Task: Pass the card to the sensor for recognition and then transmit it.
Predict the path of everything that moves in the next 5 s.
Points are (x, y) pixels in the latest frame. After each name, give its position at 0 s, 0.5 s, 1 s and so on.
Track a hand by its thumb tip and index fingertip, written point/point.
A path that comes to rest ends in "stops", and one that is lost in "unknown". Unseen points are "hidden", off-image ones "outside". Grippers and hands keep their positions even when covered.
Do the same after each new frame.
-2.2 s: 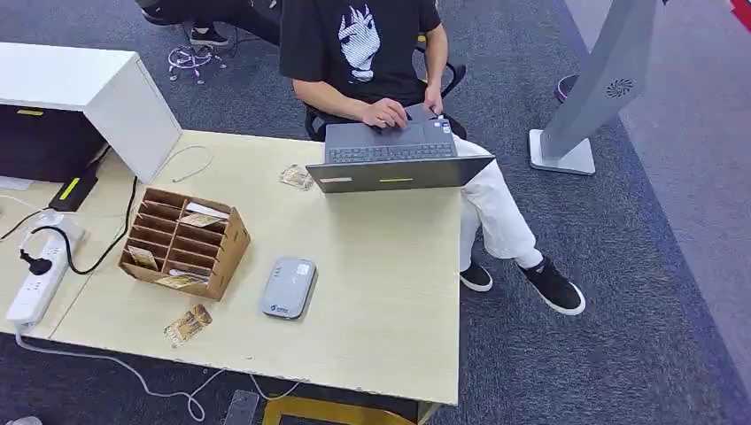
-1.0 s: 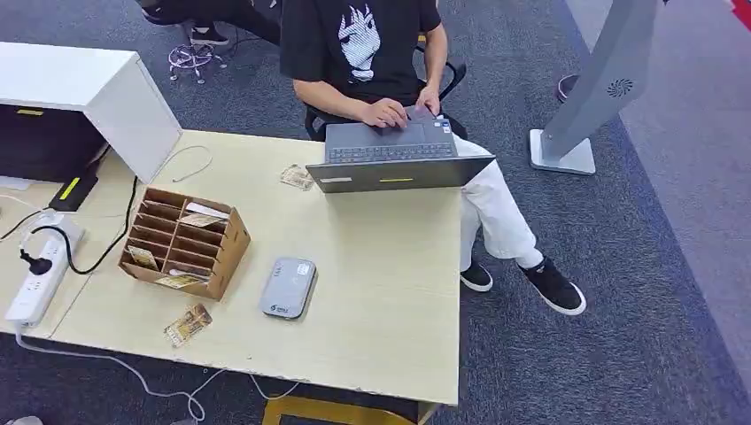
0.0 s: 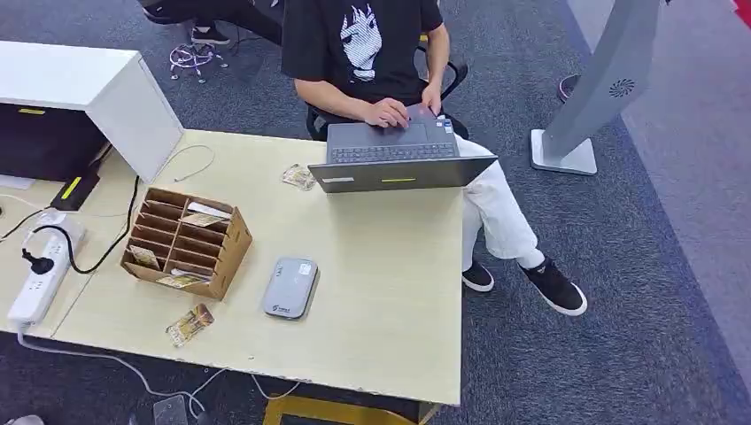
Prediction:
printed card: (297, 176) (297, 176) (297, 176) (297, 176) (297, 176) (275, 164) (234, 140) (197, 129) (163, 134) (128, 140) (118, 135)
printed card: (297, 176) (297, 176) (297, 176) (297, 176) (297, 176) (280, 167) (252, 161) (243, 166) stops
printed card: (297, 176) (297, 176) (297, 176) (297, 176) (297, 176) (282, 167) (270, 157) (278, 158) stops
black smartphone: (420, 114) (420, 113) (420, 113) (418, 109) (390, 88) (327, 112) (298, 162) (304, 164) stops
gray robot hand: (202, 418)/(133, 416) (184, 399)/(107, 400) (112, 359)/(9, 367) (75, 335)/(3, 348) (84, 268)/(0, 274) (139, 193)/(32, 147) (149, 177)/(78, 115) (142, 173)/(84, 115) (134, 163)/(94, 118) (126, 152)/(105, 121) (118, 144)/(108, 127)
human hand on the left: (402, 115)/(407, 127) (402, 115)/(407, 127) (388, 117)/(389, 128) (313, 131)/(307, 146) (296, 141)/(289, 160) (283, 141)/(276, 157) (241, 130)/(234, 142) (205, 122)/(194, 130) (168, 125)/(156, 133) (132, 129)/(118, 136) (126, 124)/(117, 135)
human hand on the right: (435, 113)/(424, 110) (435, 112)/(425, 110) (434, 112)/(418, 109) (432, 107)/(410, 113) (396, 78)/(382, 99) (321, 95)/(327, 126) (283, 150)/(297, 175) (286, 161)/(306, 183) outside outside outside

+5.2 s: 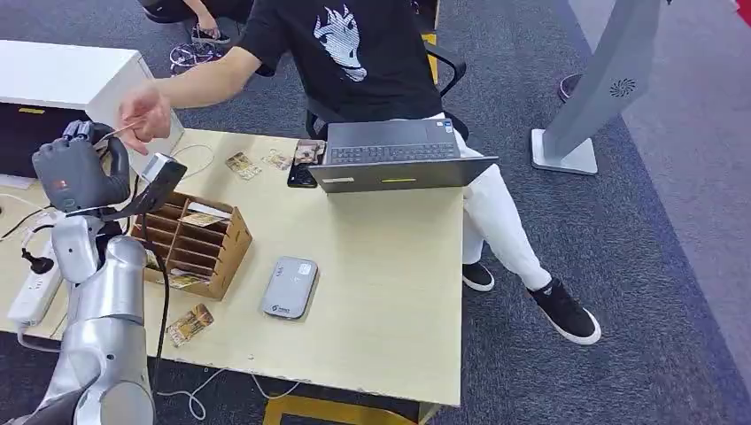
printed card: (117, 131) (168, 150) (218, 168) (279, 203) (284, 211) (273, 220) (260, 228) (264, 235) (272, 242) (278, 248) (282, 254)
gray robot hand: (115, 141)/(108, 129) (166, 157)/(161, 146) (217, 173)/(215, 163) (275, 216)/(277, 203) (278, 221)/(280, 210) (275, 227)/(277, 216) (270, 230)/(272, 220) (271, 238)/(273, 228) (274, 245)/(275, 236) (277, 251)/(278, 242) (280, 258)/(281, 248)

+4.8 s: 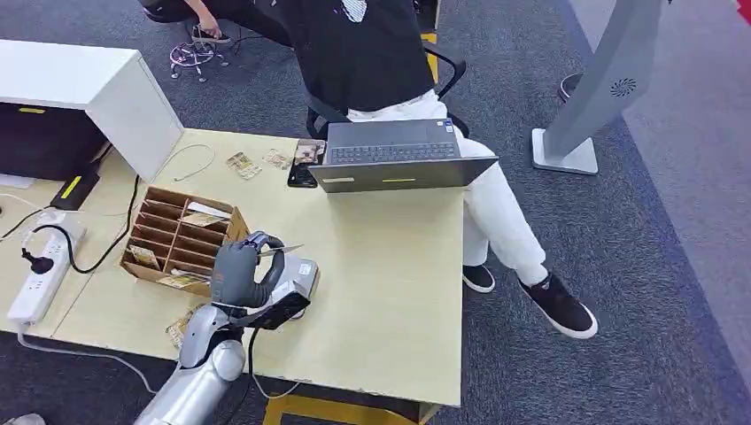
printed card: (280, 250) (284, 260) (283, 267) (270, 254) (239, 213) (211, 168) (190, 144) (170, 120) (164, 115) (200, 118) (266, 125)
gray robot hand: (279, 254)/(280, 244) (282, 263)/(282, 254) (280, 271)/(280, 262) (275, 263)/(275, 254) (250, 229)/(250, 219) (211, 182)/(208, 170) (188, 156)/(185, 144) (165, 129)/(163, 118) (157, 122)/(156, 113) (164, 128)/(146, 92) (199, 156)/(163, 76)
human hand on the left: outside outside outside outside outside outside outside (160, 107)/(144, 120) (164, 109)/(148, 120) (199, 114)/(189, 123) (260, 120)/(255, 131)

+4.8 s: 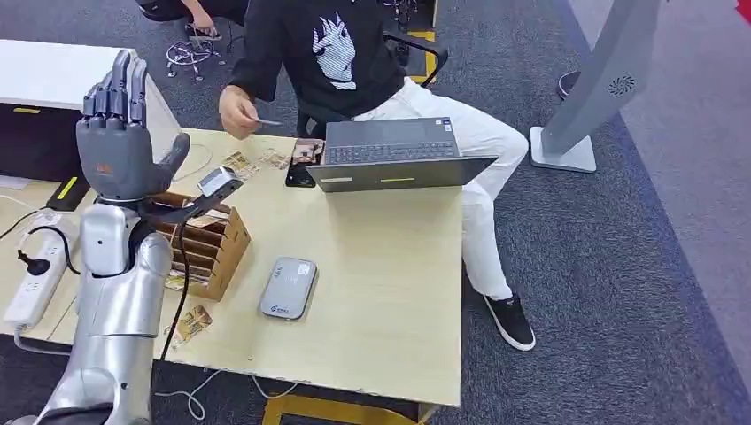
printed card: (263, 121) (270, 132) (277, 143) (249, 152) (238, 155) stops
printed card: (278, 158) (279, 152) (279, 146) (251, 156) (239, 161) stops
gray robot hand: (184, 137)/(142, 61) (221, 184)/(195, 99) (258, 231)/(248, 136) (189, 246)/(197, 159) (159, 247)/(170, 166) (155, 239)/(158, 162) (151, 232)/(147, 158) (157, 230)/(151, 165) (166, 230)/(159, 174) (172, 230)/(170, 177) (178, 229)/(180, 174)
human hand on the left: (256, 117)/(250, 127) (267, 123)/(262, 136) (278, 129)/(273, 146) (259, 147)/(247, 161) (249, 151)/(234, 163) (245, 147)/(231, 158) (241, 143)/(228, 153) stops
human hand on the right: outside outside outside (425, 2)/(437, 8) (425, 22)/(436, 28) (425, 55)/(435, 61) (425, 87)/(433, 93) (422, 100)/(430, 107) (414, 101)/(422, 112) (393, 86)/(403, 100) (401, 95)/(412, 106)

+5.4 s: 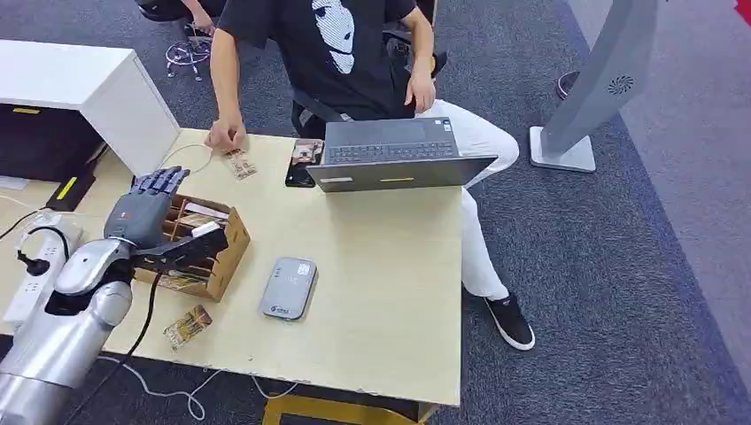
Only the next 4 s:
yellow printed card: (198, 220) (197, 219) (194, 216) (174, 183) (150, 141) (120, 111) (95, 103) (85, 102) (70, 97)
gray robot hand: (183, 228)/(188, 171) (184, 224)/(191, 197) (184, 218)/(189, 205) (160, 191)/(164, 179) (129, 157)/(133, 146) (98, 130)/(99, 119) (79, 118)/(78, 107) (71, 115)/(70, 103) (54, 113)/(49, 100)
human hand on the left: (238, 143)/(231, 150) (366, 116)/(357, 124) (390, 117)/(382, 125) (366, 103)/(360, 112) (334, 84)/(332, 95) (220, 72)/(214, 90) (77, 82)/(62, 98) (71, 95)/(56, 97) (58, 92)/(45, 95)
human hand on the right: (407, 102)/(419, 112) (421, 85)/(429, 90) (426, 89)/(432, 97) (431, 89)/(437, 97) (437, 88)/(443, 93) (444, 90)/(450, 94) stops

